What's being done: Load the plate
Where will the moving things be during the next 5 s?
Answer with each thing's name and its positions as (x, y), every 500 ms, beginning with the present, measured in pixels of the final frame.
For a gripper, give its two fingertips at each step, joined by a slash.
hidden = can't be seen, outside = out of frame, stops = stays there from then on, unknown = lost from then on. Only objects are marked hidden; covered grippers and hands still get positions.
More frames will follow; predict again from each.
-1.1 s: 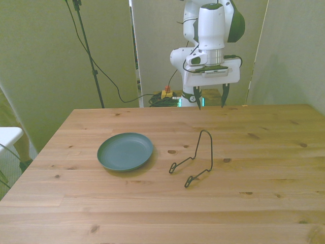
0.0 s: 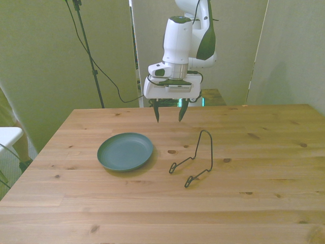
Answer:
teal round plate: (125, 152) (125, 152) (125, 152) (125, 152) (124, 153) (120, 154) (114, 153) (113, 143) (132, 116) (150, 113) (166, 116)
robot gripper: (158, 123)/(180, 121) (138, 127)/(160, 127) (126, 132)/(147, 132) (124, 139)/(142, 137) (126, 141)/(140, 139) (128, 142)/(136, 139) (131, 142)/(133, 140) (134, 133)/(137, 131) (151, 101)/(154, 99) (166, 94)/(168, 92) (178, 93)/(180, 91)

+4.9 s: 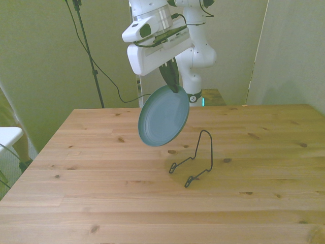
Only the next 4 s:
teal round plate: (164, 115) (176, 120) (186, 127) (193, 135) (196, 140) (196, 143) (197, 145) stops
robot gripper: (177, 93)/(178, 91) (185, 95)/(186, 93) (192, 101)/(193, 99) (197, 107)/(198, 105) (200, 113)/(201, 111) (200, 115)/(201, 113) (201, 118)/(202, 116) (202, 120)/(204, 115) (202, 124)/(205, 114)

